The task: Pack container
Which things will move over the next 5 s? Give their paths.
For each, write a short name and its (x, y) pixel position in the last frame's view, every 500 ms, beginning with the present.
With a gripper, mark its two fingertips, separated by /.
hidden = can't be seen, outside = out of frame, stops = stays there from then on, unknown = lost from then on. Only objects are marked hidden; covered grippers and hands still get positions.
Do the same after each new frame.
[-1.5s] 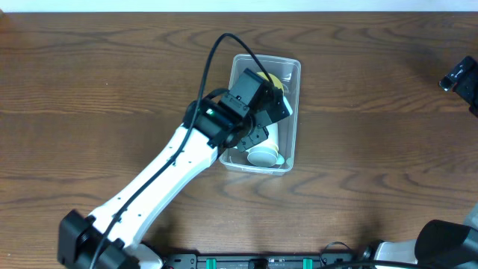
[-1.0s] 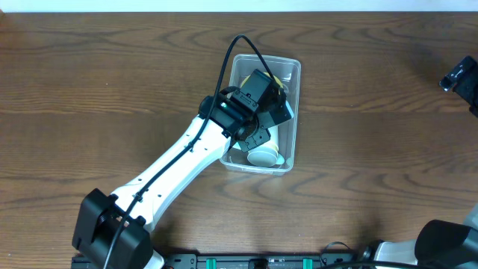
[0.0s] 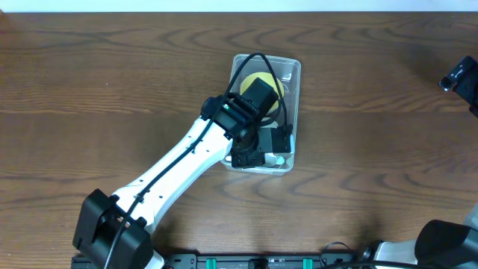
stack of pastel cups: (264, 144) (265, 144) (265, 143) (265, 143) (265, 143) (266, 136) (266, 130) (266, 129) (267, 129) (272, 127) (276, 126)
left gripper: (247, 158)/(246, 145) (252, 157)/(248, 141) (257, 156)/(251, 137) (260, 157)/(252, 136) (261, 158)/(252, 135) (264, 151)/(252, 129) (266, 145)/(252, 124) (265, 144)/(252, 124) (266, 145)/(253, 124) (269, 142)/(257, 122) (271, 139)/(261, 119)

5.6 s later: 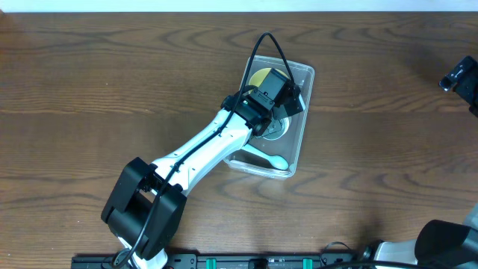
left gripper: (274, 133)/(265, 113) (276, 131)/(268, 111) (278, 129)/(270, 110) (279, 128)/(271, 109) (273, 130)/(267, 111) (268, 132)/(265, 111) (270, 129)/(269, 110) (273, 132)/(275, 113) (276, 133)/(275, 111) (278, 132)/(273, 107) (273, 124)/(265, 99)

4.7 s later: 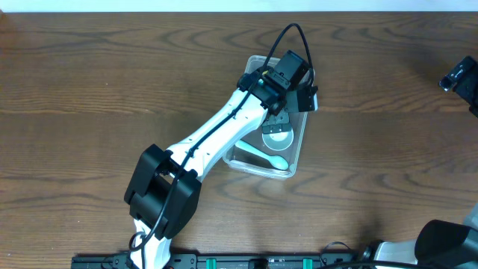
stack of pastel cups: (279, 132) (281, 126) (282, 121) (283, 118) (284, 118) (288, 119) stops
clear plastic container: (269, 117) (269, 117) (269, 117) (269, 117) (271, 117) (275, 118) stops
light blue spoon: (263, 155) (263, 155) (263, 155) (263, 155) (265, 155) (272, 156) (276, 157) stops
white plastic fork: (260, 167) (260, 167) (260, 167) (260, 167) (263, 168) (271, 169) (276, 170) stops
left gripper: (278, 130)/(272, 105) (270, 119)/(261, 95) (263, 109)/(250, 86) (235, 109)/(221, 94) (214, 127)/(203, 123) (229, 142)/(220, 138) (193, 123)/(183, 122) (170, 108)/(158, 109) stops
right gripper: (441, 84)/(447, 90) (441, 84)/(447, 90) (441, 84)/(447, 90) (441, 84)/(447, 90) (441, 84)/(447, 90) (441, 84)/(447, 90) (441, 84)/(447, 90) (441, 84)/(447, 90) (437, 83)/(443, 90) (437, 82)/(460, 101) (398, 132)/(442, 146)

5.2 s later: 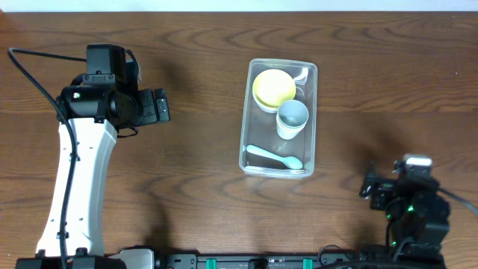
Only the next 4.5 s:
left gripper: (167, 107)/(155, 108) (167, 107)/(155, 108) (167, 107)/(155, 108) (164, 114)/(143, 116) (153, 144)/(99, 148) (162, 159)/(107, 166) (167, 168)/(116, 173) stops
right gripper: (371, 164)/(423, 170) (365, 166)/(417, 171) (359, 167)/(411, 172) stops

